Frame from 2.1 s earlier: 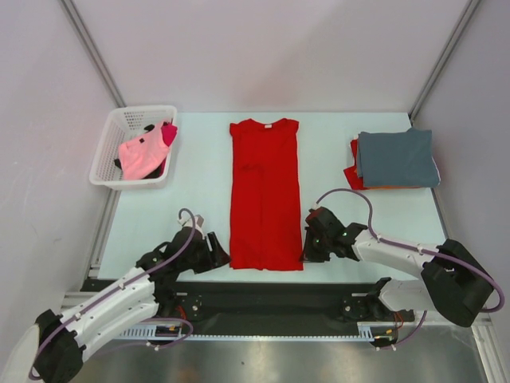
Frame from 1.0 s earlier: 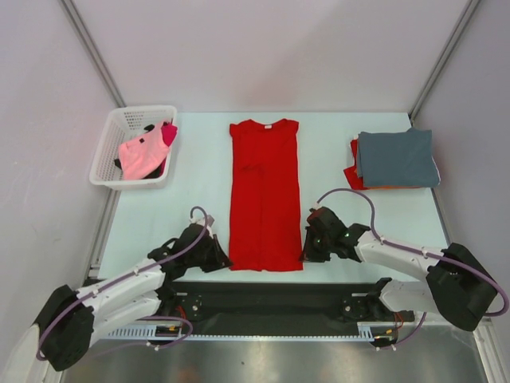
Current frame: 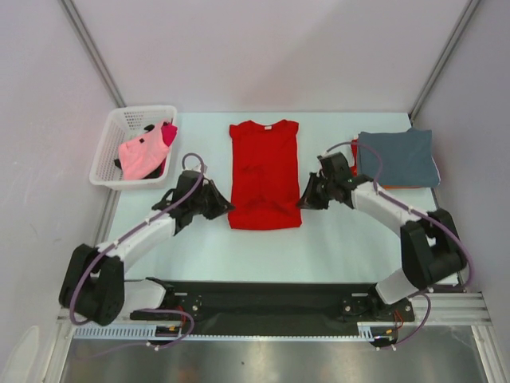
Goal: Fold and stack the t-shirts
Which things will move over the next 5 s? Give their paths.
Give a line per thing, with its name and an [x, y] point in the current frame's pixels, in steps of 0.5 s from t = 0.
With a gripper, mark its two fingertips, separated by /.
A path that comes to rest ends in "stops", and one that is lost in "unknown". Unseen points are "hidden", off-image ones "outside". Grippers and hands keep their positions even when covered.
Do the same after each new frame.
red t-shirt: [265, 176] [265, 169] [265, 167] [265, 165] [265, 165] [265, 166] [265, 167] [267, 177] [268, 180] [269, 174] [269, 167]
robot's left gripper: [233, 207]/[233, 207] [237, 182]/[237, 182] [238, 166]/[238, 166] [227, 166]/[243, 155] [227, 200]/[239, 194] [231, 204]/[238, 200] [235, 204]/[235, 204] [231, 206]/[231, 206] [232, 202]/[232, 202] [234, 167]/[234, 167] [239, 144]/[239, 144]
robot's right gripper: [298, 206]/[298, 206] [298, 182]/[298, 182] [299, 168]/[299, 168] [292, 160]/[310, 170] [298, 191]/[308, 195] [296, 200]/[302, 203] [297, 204]/[297, 204] [302, 203]/[302, 203] [306, 203]/[306, 203] [305, 164]/[305, 164] [303, 144]/[303, 144]

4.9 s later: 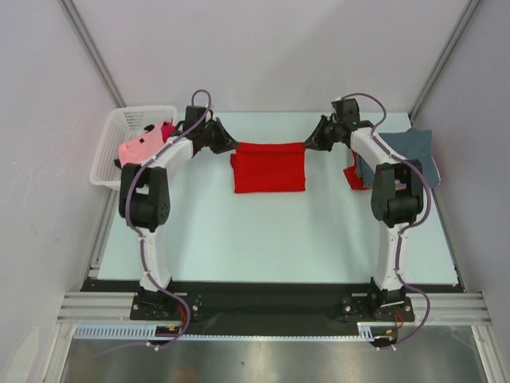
red t-shirt: [269, 168] [269, 164] [269, 164] [269, 163] [269, 160] [288, 146] [372, 134] [399, 149] [402, 155] [396, 154] [396, 155]
robot's left gripper: [239, 146]/[239, 146] [226, 153]/[241, 141] [228, 163]/[243, 153] [235, 158]/[245, 151] [242, 151]/[242, 151] [265, 134]/[265, 134] [336, 116]/[336, 116] [371, 145]/[371, 145] [371, 138]/[371, 138] [336, 133]/[351, 126] [304, 120]/[321, 115]
robot's right gripper: [304, 146]/[304, 146] [299, 142]/[312, 151] [297, 152]/[308, 159] [293, 150]/[298, 153] [292, 148]/[293, 149] [311, 129]/[312, 130] [413, 119]/[414, 119] [444, 140]/[445, 141] [439, 137]/[440, 138] [424, 119]/[438, 135] [410, 120]/[412, 125]

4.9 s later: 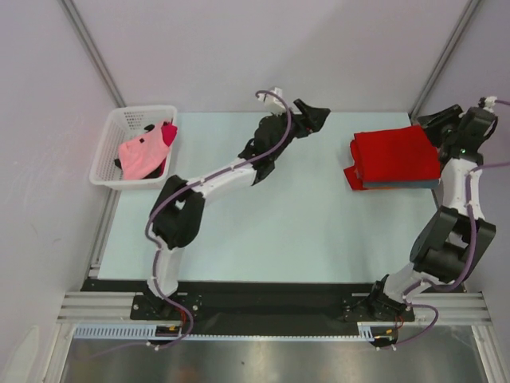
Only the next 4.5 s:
robot's left gripper: [310, 115]/[327, 110] [272, 140]/[291, 136] [269, 147]/[288, 144] [271, 146]/[290, 143] [269, 149]/[289, 146] [269, 149]/[289, 146] [267, 159]/[287, 156] [238, 159]/[262, 157] [216, 202]/[240, 202] [206, 218]/[231, 219]
robot's right gripper: [418, 119]/[422, 125] [374, 144]/[374, 144] [375, 159]/[375, 159] [400, 151]/[400, 151] [407, 142]/[407, 142] [410, 117]/[410, 117] [409, 121]/[409, 121] [371, 108]/[371, 108] [305, 196]/[331, 196] [296, 221]/[322, 215]

